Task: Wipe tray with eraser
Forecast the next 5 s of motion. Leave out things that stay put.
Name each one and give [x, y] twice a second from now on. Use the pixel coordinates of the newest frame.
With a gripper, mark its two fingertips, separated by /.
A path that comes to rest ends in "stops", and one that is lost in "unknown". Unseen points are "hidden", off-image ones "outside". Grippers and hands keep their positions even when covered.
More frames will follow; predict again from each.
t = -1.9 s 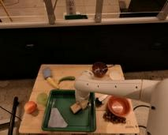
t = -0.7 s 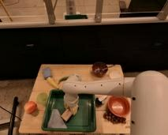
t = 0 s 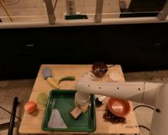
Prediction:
wooden block eraser: [78, 111] [75, 106] [66, 108] [68, 115] [77, 111] [76, 105] [69, 108] [73, 113] [78, 111] [79, 105] [73, 108]
robot's right gripper: [80, 110]/[79, 109] [77, 104]/[76, 103] [68, 107]/[67, 106] [69, 114]/[68, 113] [79, 111]/[78, 110] [79, 103]/[78, 102] [70, 106]/[69, 105] [72, 113]/[71, 113] [82, 112]/[81, 111] [82, 103]/[81, 102] [72, 105]/[71, 105]

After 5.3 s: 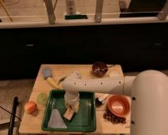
wooden block eraser: [70, 113] [78, 116] [77, 109] [74, 106] [74, 113] [80, 110] [80, 106] [74, 107] [75, 114] [79, 114] [78, 112]
robot's right gripper: [71, 112]/[70, 112] [79, 115]/[78, 114] [83, 106]/[82, 105] [75, 105]/[74, 104] [74, 112]/[73, 112] [84, 111]/[83, 110] [83, 103]/[82, 102] [73, 106]/[72, 105] [76, 115]/[75, 114] [83, 112]/[82, 112] [81, 105]/[80, 105]

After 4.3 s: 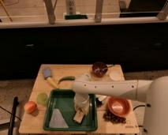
wooden block eraser: [80, 115] [78, 113] [77, 110] [78, 109] stops
robot's right gripper: [81, 114]/[80, 114] [83, 107]/[82, 106] [77, 106]/[76, 106] [79, 109]/[78, 108] [80, 108]/[79, 108] stops

